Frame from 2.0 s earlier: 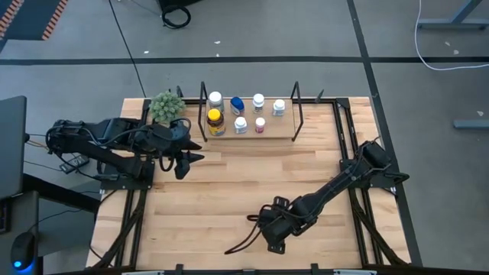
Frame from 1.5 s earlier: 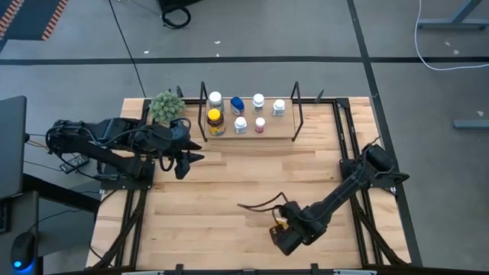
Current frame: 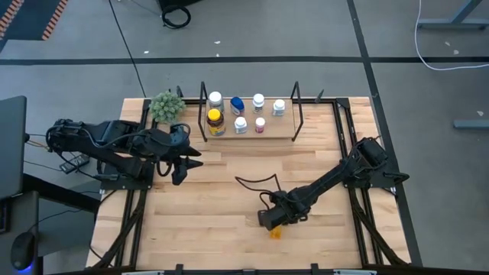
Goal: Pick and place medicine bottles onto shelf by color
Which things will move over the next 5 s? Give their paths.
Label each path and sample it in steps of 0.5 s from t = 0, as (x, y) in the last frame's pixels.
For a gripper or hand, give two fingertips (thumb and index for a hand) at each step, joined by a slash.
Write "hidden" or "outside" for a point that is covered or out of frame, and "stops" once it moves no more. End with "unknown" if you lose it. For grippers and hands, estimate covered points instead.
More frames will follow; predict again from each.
orange pill bottle with white cap: (276, 230) (276, 231) hidden hidden hidden (281, 134) stops
robot's right gripper: (270, 222)/(282, 221) (271, 224)/(281, 223) (258, 214)/(267, 212) (270, 155)/(281, 150) (279, 142)/(290, 141) (275, 131)/(285, 130) (278, 123)/(288, 123) (280, 122)/(291, 123) (280, 123)/(291, 124) (277, 128)/(291, 128) (272, 132)/(287, 131)

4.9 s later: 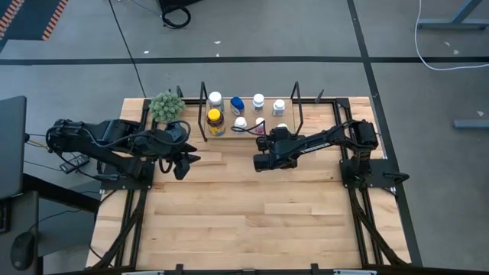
robot's left gripper: (197, 150)/(201, 158) (197, 157)/(199, 166) (196, 159)/(199, 168) (196, 159)/(199, 168) (196, 159)/(199, 167) (196, 157)/(199, 164) (196, 151)/(200, 158) (196, 145)/(201, 152) stops
robot's right gripper: (273, 131)/(288, 130) (275, 131)/(291, 129) (280, 163)/(295, 159) (287, 170)/(291, 168) (281, 170)/(281, 170) (275, 165)/(275, 165) (281, 150)/(281, 150) (284, 138)/(284, 138) (283, 137)/(283, 137) (284, 134)/(284, 134) (282, 138)/(282, 138)

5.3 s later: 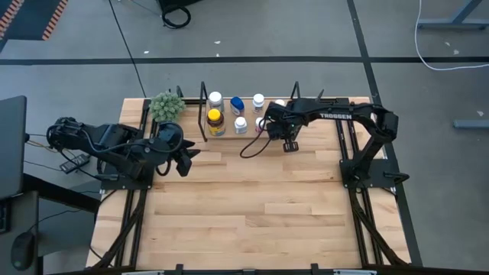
robot's left gripper: (195, 144)/(201, 151) (195, 144)/(200, 151) (195, 144)/(200, 151) (196, 144)/(201, 151) (201, 138)/(205, 145) (182, 146)/(182, 146) (177, 149)/(177, 149) (182, 148)/(182, 148) (188, 150)/(188, 150) (190, 152)/(190, 153) (190, 153)/(190, 154)
robot's right gripper: (281, 136)/(281, 136) (282, 133)/(282, 133) (282, 131)/(282, 131) (275, 127)/(275, 127) (264, 138)/(264, 138) (269, 151)/(269, 151) (296, 142)/(296, 142) (311, 142)/(311, 142) (310, 152)/(310, 152) (306, 156)/(306, 156) (304, 157)/(304, 157)

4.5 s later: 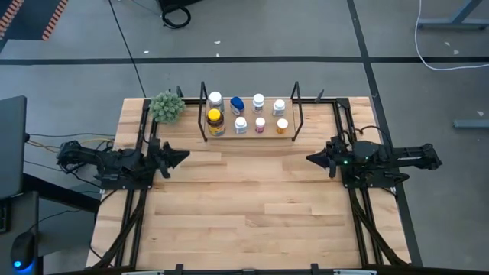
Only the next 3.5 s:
human hand: outside outside outside (1, 273)/(5, 267) (1, 258)/(13, 237) (2, 259)/(15, 239) stops
robot's right gripper: (306, 156)/(306, 156) (304, 157)/(304, 157) (309, 142)/(309, 142) (351, 118)/(351, 117) (360, 115)/(360, 114) stops

